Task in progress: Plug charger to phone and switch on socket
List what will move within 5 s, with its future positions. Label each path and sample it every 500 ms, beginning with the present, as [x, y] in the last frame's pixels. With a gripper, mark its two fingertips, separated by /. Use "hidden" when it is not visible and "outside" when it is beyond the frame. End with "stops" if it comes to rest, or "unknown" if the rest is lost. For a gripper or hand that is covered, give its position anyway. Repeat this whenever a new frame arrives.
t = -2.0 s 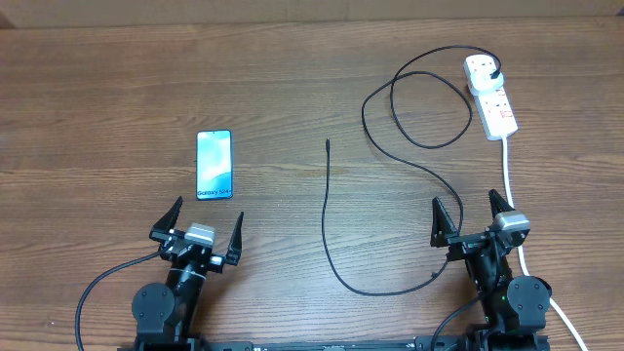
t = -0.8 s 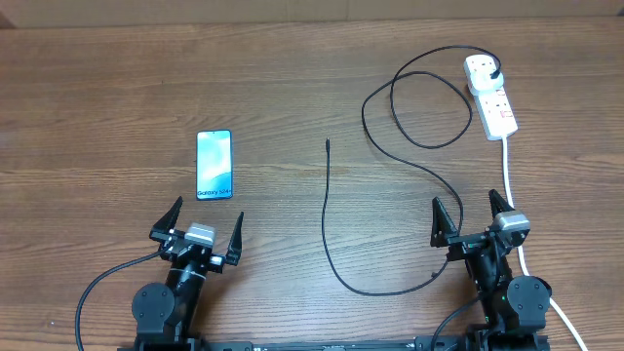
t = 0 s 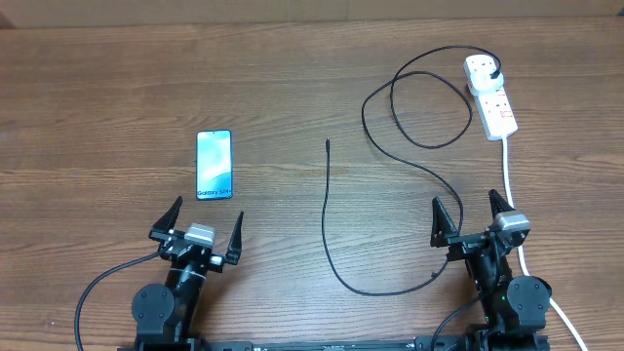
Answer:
robot's left gripper: [185, 198]/[237, 212] [184, 198]/[236, 211] [172, 194]/[228, 207] [170, 171]/[225, 184] [190, 155]/[239, 162] [200, 155]/[244, 155] [185, 169]/[230, 166] [190, 165]/[232, 162] [192, 168]/[234, 164] [199, 167]/[231, 164] [200, 167]/[229, 164]

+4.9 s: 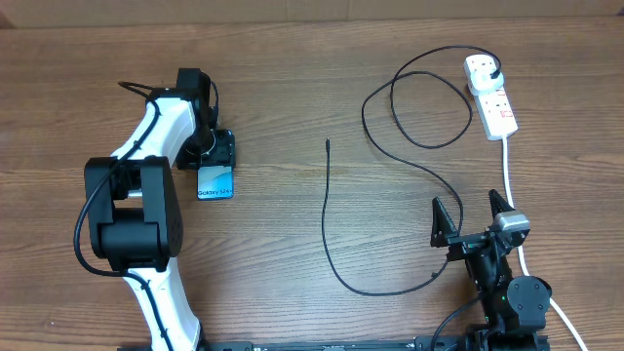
blue-screen Galaxy phone: [215, 165] [215, 165] [215, 165] [215, 165] [212, 162] [206, 137] [208, 125] [219, 132] [242, 135] [272, 137] [295, 136]
robot's left gripper: [200, 167]/[229, 164] [201, 167]/[229, 164] [201, 167]/[228, 164] [201, 167]/[228, 165] [197, 162]/[225, 160] [191, 139]/[219, 136] [186, 119]/[215, 115] [200, 132]/[227, 119] [224, 152]/[244, 129] [271, 153]/[290, 128] [294, 150]/[308, 119]

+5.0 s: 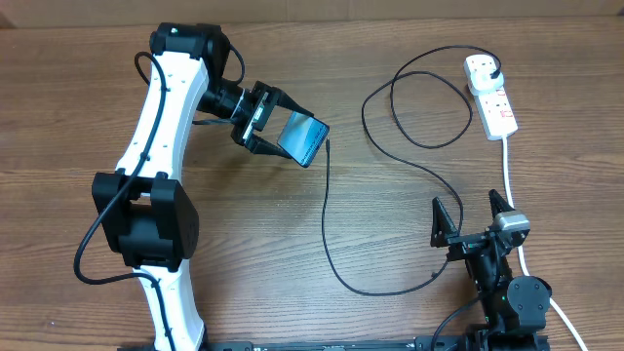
blue-screen Galaxy phone: [295, 136] [305, 127] [301, 124] [286, 129] [274, 139] [280, 151] [292, 154] [301, 154] [304, 153] [306, 154] [309, 157]
robot's left gripper: [294, 150]/[308, 119] [304, 138]/[314, 104] [299, 138]/[310, 105] [284, 148]/[299, 119] [267, 156]/[282, 129] [268, 165]/[284, 141] [285, 164]/[301, 141] [294, 164]/[309, 140] [300, 165]/[314, 140] [302, 166]/[317, 141] [303, 170]/[318, 145]
robot's right gripper: [437, 200]/[489, 191] [433, 202]/[482, 191] [416, 208]/[455, 198] [393, 165]/[417, 146] [359, 146]/[373, 154] [327, 158]/[344, 168] [326, 149]/[340, 163] [327, 153]/[336, 164] [321, 151]/[327, 159] [315, 155]/[321, 162] [316, 159]/[320, 164]

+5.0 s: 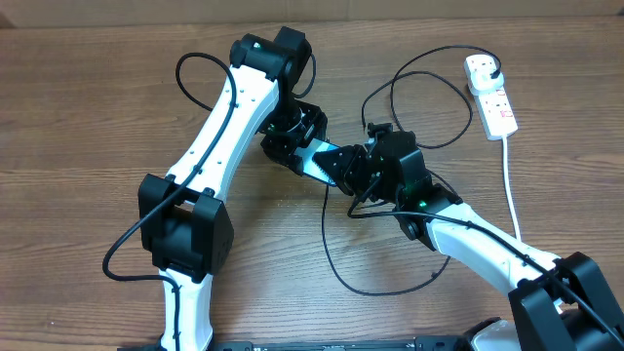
blue-screen Galaxy phone: [309, 157] [309, 158] [309, 159] [314, 159] [333, 139] [345, 105] [351, 81] [347, 81] [345, 83] [345, 80] [346, 74]
robot's left gripper: [303, 170]/[318, 145] [303, 171]/[318, 147] [303, 170]/[319, 146] [312, 157]/[312, 156] [273, 133]/[297, 109] [301, 96]/[319, 68] [321, 92]/[341, 65] [329, 76]/[346, 51] [340, 75]/[351, 57] [340, 65]/[346, 53] [343, 56]/[343, 56]
robot's right gripper: [316, 159]/[320, 164] [316, 160]/[319, 162] [317, 161]/[317, 161] [317, 163]/[317, 163] [345, 135]/[345, 135] [357, 105]/[357, 105] [353, 81]/[353, 81] [350, 84]/[350, 84] [345, 86]/[345, 86] [346, 83]/[346, 83] [347, 78]/[347, 78]

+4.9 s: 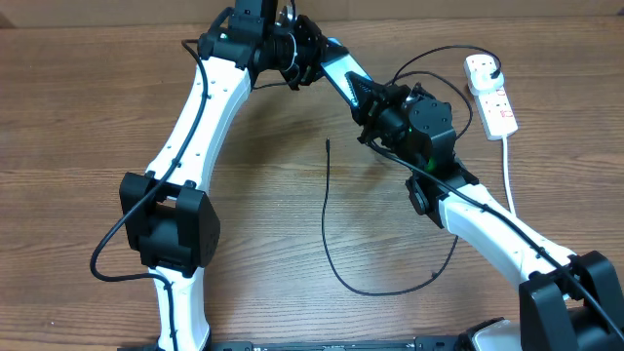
blue-screen Galaxy phone: [346, 74] [347, 73] [344, 72] [322, 72] [276, 85] [261, 90] [254, 96] [253, 96] stops
robot's left gripper: [342, 59]/[344, 55] [343, 56]/[343, 56] [340, 55]/[340, 55] [311, 54]/[311, 54] [264, 67]/[264, 67] [265, 70]/[265, 70] [256, 78]/[257, 78] [253, 79]/[253, 79] stops
robot's right gripper: [346, 80]/[346, 80] [347, 79]/[347, 79] [338, 77]/[333, 93] [362, 68]/[360, 87] [370, 116]/[378, 128] [349, 119]/[363, 123] [335, 128]/[348, 129] [325, 143]/[333, 142] [327, 148]/[334, 148] [330, 147]/[335, 147] [327, 152]/[327, 152]

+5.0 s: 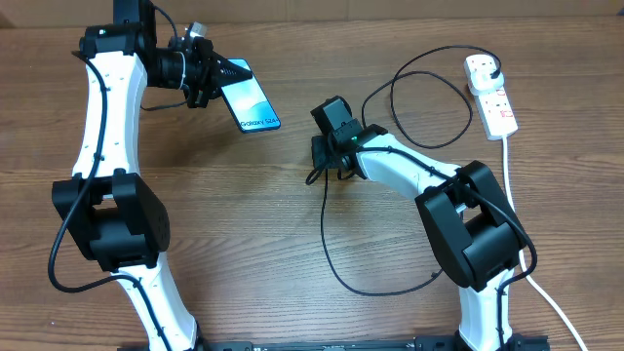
blue-screen Galaxy phone: [249, 96] [249, 98] [248, 99] [245, 98] [248, 90] [250, 86] [251, 84] stops
black charger cable plug: hidden [328, 140] [306, 138] [292, 159] [279, 153] [264, 152] [260, 148] [262, 143] [264, 138] stops
robot's left gripper: [249, 78]/[249, 78] [249, 80]/[249, 80] [250, 80]/[250, 80] [250, 76]/[250, 76] [256, 64]/[256, 64] [257, 60]/[257, 59] [257, 58]/[257, 58] stops
robot's right gripper: [327, 152]/[327, 152] [328, 147]/[328, 147] [306, 148]/[306, 148] [295, 171]/[295, 171] [282, 161]/[282, 161] [265, 165]/[265, 165] [263, 160]/[263, 160] [270, 150]/[270, 150] stops

